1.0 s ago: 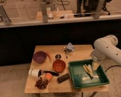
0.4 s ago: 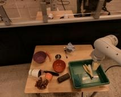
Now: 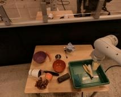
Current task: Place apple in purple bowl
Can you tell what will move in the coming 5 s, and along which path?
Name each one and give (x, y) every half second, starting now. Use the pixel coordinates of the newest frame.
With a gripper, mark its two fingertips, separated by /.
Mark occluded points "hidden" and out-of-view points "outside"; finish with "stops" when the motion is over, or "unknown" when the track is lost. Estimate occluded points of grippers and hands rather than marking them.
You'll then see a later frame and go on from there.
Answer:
robot's right gripper: (93, 70)/(90, 57) (93, 70)/(90, 57) (93, 70)/(90, 57) (93, 70)/(90, 57) (87, 72)/(82, 58) (74, 76)/(66, 62) (73, 77)/(64, 63) (66, 79)/(56, 66) (55, 81)/(45, 70) (54, 79)/(45, 69) (53, 79)/(45, 70)

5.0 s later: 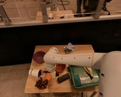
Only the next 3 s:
red-yellow apple: (49, 76) (49, 76) (49, 76) (48, 76) (49, 73) (46, 66) (41, 62)
robot's right gripper: (53, 79)/(45, 70) (53, 80)/(44, 71) (52, 82)/(43, 73) (50, 80)/(45, 75) (50, 78)/(46, 74) (49, 68)/(45, 63) (39, 64)/(36, 58)

